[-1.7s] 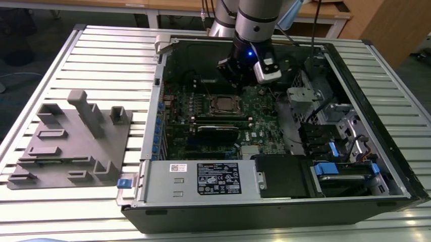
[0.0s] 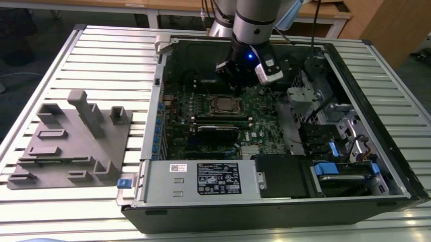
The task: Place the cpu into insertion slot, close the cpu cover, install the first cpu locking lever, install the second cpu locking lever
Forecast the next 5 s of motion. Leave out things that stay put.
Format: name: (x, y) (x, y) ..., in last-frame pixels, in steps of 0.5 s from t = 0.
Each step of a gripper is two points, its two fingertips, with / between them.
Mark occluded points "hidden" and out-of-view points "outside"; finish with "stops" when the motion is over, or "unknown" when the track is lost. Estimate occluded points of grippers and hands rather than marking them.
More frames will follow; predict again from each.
gripper: (236, 95)/(236, 95) (234, 96)/(234, 96) (232, 97)/(232, 97) (230, 97)/(230, 97) (228, 98)/(228, 98) (225, 98)/(224, 98) (221, 98)/(221, 98) (219, 100)/(218, 100) (217, 101)/(217, 101) (216, 103)/(216, 103) (214, 103)/(213, 103)

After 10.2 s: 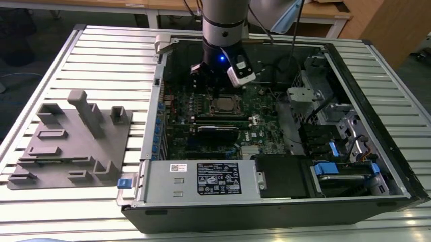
gripper: (216, 95)/(216, 95) (216, 95)/(216, 95) (217, 95)/(217, 95) (220, 95)/(219, 95) (224, 95)/(223, 95) (227, 95)/(227, 95) stops

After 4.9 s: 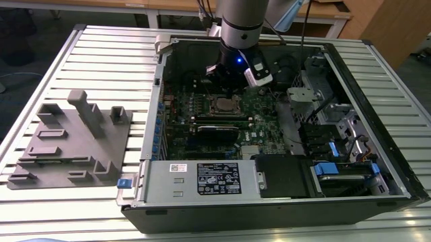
gripper: (229, 96)/(229, 96) (229, 96)/(229, 96) (229, 96)/(229, 96) (229, 94)/(229, 94) (230, 92)/(229, 92) (230, 89)/(230, 89) (230, 87)/(230, 87) (230, 87)/(230, 87) (230, 87)/(230, 87) (228, 87)/(228, 87) (227, 88)/(226, 88)

